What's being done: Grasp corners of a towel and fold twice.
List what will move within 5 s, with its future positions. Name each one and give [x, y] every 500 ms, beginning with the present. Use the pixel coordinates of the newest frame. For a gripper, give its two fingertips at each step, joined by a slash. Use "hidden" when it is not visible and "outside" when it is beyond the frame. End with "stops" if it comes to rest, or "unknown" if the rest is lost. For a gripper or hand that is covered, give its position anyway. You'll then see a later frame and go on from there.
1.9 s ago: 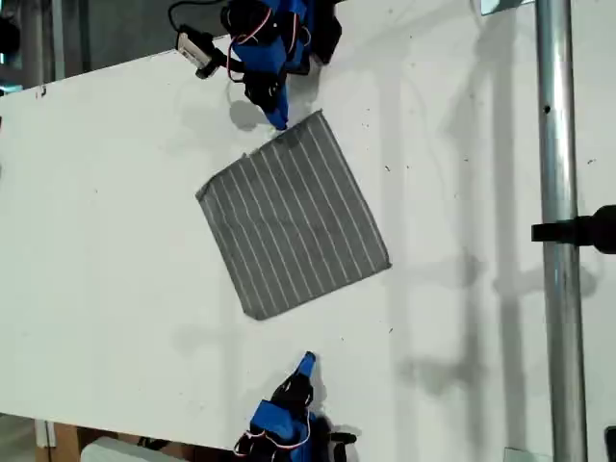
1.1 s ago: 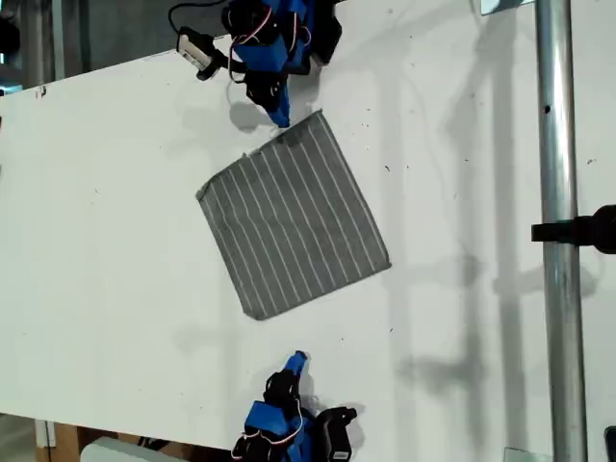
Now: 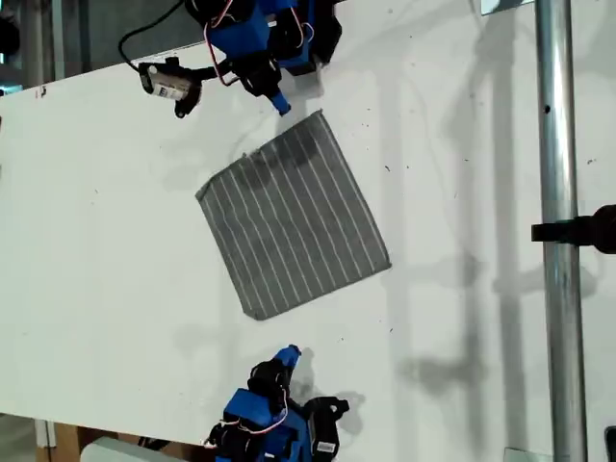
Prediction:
robot's left gripper: [294, 340]/[294, 340] [320, 302]/[314, 315] [330, 294]/[316, 310] [332, 299]/[318, 315] [333, 299]/[319, 315] [333, 301]/[319, 318] [333, 299]/[319, 317] [333, 300]/[319, 318] [333, 300]/[320, 318] [335, 282]/[321, 301] [360, 270]/[346, 289]
robot's right gripper: [279, 106]/[279, 106] [292, 100]/[305, 114] [298, 100]/[314, 121] [310, 113]/[321, 135] [307, 119]/[317, 139] [310, 132]/[318, 147] [305, 117]/[314, 136] [316, 126]/[325, 144] [321, 132]/[321, 133] stops

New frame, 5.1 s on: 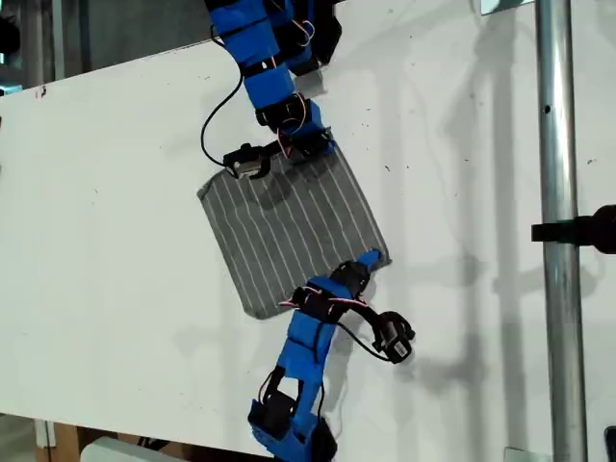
gray striped towel: [294, 222] [291, 225] [289, 227] [294, 235] [309, 246] [310, 249] [286, 248] [265, 251] [249, 251] [253, 252] [259, 253]
robot's left gripper: [364, 269]/[350, 287] [374, 265]/[363, 280] [371, 275]/[371, 276] [375, 296]/[375, 297] [379, 311]/[378, 312] [374, 315]/[374, 315] [322, 303]/[321, 304] [258, 316]/[258, 317] [254, 317]/[254, 318] [274, 317]/[274, 318] [274, 321]/[273, 326]
robot's right gripper: [320, 131]/[320, 131] [320, 131]/[320, 132] [321, 132]/[321, 132] [329, 145]/[329, 146] [349, 171]/[350, 171] [348, 174]/[348, 174] [280, 185]/[280, 186] [215, 192]/[215, 192] [212, 189]/[212, 190] [233, 185]/[233, 185] [242, 184]/[242, 185]

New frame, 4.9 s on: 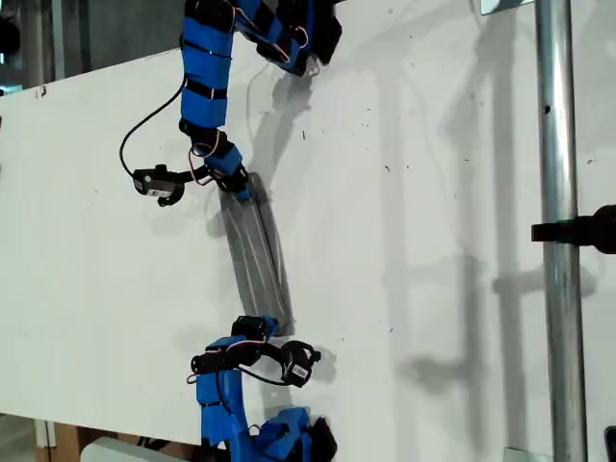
gray striped towel: [257, 253] [265, 253] [265, 253] [265, 253] [265, 253] [276, 231] [287, 209] [297, 189] [298, 194] stops
robot's left gripper: [275, 320]/[275, 321] [267, 336]/[263, 358] [263, 353]/[265, 368] [283, 356]/[283, 357] [286, 357]/[286, 357] [286, 357]/[286, 357] [287, 356]/[287, 356] [289, 351]/[289, 351] [292, 351]/[292, 351] [298, 350]/[298, 351] [311, 354]/[311, 355]
robot's right gripper: [239, 186]/[239, 186] [235, 172]/[244, 192] [242, 127]/[242, 149] [273, 116]/[270, 140] [235, 153]/[231, 180] [250, 205]/[245, 217] [250, 151]/[250, 152] [266, 172]/[266, 173] [257, 204]/[258, 220] [231, 154]/[231, 155] [284, 117]/[282, 120]

